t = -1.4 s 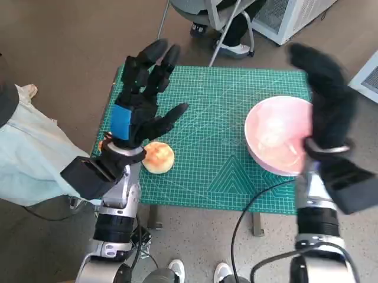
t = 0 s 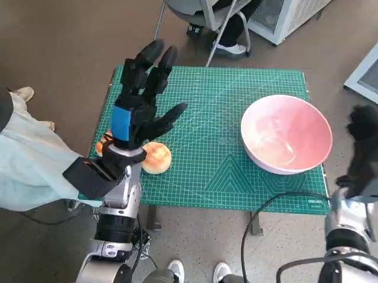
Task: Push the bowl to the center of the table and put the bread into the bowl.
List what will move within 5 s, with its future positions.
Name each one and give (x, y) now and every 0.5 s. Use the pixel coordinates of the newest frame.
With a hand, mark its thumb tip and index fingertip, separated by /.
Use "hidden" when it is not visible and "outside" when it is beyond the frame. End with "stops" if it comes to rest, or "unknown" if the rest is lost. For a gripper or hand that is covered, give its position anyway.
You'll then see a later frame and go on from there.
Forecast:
pink bowl: (288, 134) (282, 134) (261, 133) (243, 130) (227, 128) stops
left robot hand: (185, 106)/(173, 48) (179, 105)/(165, 47) (171, 107)/(157, 49) (164, 111)/(148, 56) (157, 117)/(140, 62) (133, 124)/(126, 71) (110, 131)/(112, 80) (98, 137)/(102, 91) (99, 138)/(99, 97) (108, 141)/(107, 99) (115, 145)/(115, 103)
right robot hand: (376, 130)/(361, 108) (360, 121)/(337, 113) (341, 108)/(316, 102) (328, 98)/(304, 91) (314, 91)/(288, 85) (315, 76)/(279, 61) (316, 60)/(270, 36) (303, 73)/(257, 36) (295, 88)/(247, 44) (296, 91)/(246, 45) (298, 93)/(247, 46)

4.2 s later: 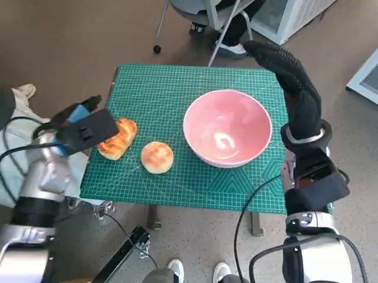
oblong ridged bread: (118, 139) (118, 139) (118, 139) (118, 139) (117, 140) (114, 129) (118, 85) (158, 52) (214, 86) (214, 116) (216, 130)
left robot hand: (102, 137)/(99, 98) (112, 143)/(112, 99) (117, 145)/(118, 106) (122, 148)/(123, 113) (123, 148)/(126, 117) (125, 137)/(128, 111) (129, 99)/(134, 62) (172, 73)/(176, 27) (221, 107)/(239, 70) (217, 131)/(237, 104) (207, 130)/(234, 89)
right robot hand: (295, 90)/(245, 45) (297, 91)/(246, 45) (299, 94)/(247, 46) (301, 97)/(248, 48) (301, 98)/(249, 48) (302, 96)/(251, 47) (302, 96)/(250, 48) (301, 97)/(248, 50) (302, 100)/(250, 52) (305, 101)/(253, 55) (309, 103)/(258, 55)

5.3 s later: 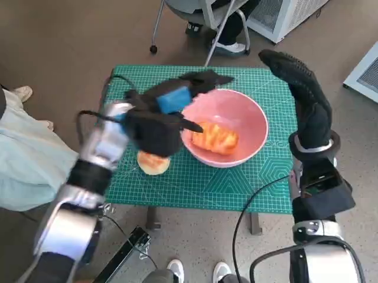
round bread bun: (157, 157) (157, 157) (157, 157) (157, 157) (157, 157) (160, 143) (169, 106) (182, 83) (209, 113) (228, 121) (231, 121)
left robot hand: (201, 130)/(232, 79) (174, 143)/(203, 93) (151, 156)/(180, 109) (151, 166)/(179, 129) (156, 168)/(179, 141) (162, 156)/(181, 130) (170, 125)/(191, 90) (182, 105)/(205, 65) (206, 131)/(234, 96) (217, 136)/(245, 90) (209, 119)/(219, 60)
right robot hand: (311, 104)/(260, 55) (311, 105)/(260, 55) (310, 105)/(259, 56) (309, 105)/(257, 56) (310, 105)/(258, 57) (311, 105)/(258, 57) (311, 105)/(258, 57) (310, 105)/(257, 57) (310, 104)/(257, 57) (312, 104)/(260, 56) (308, 96)/(259, 46)

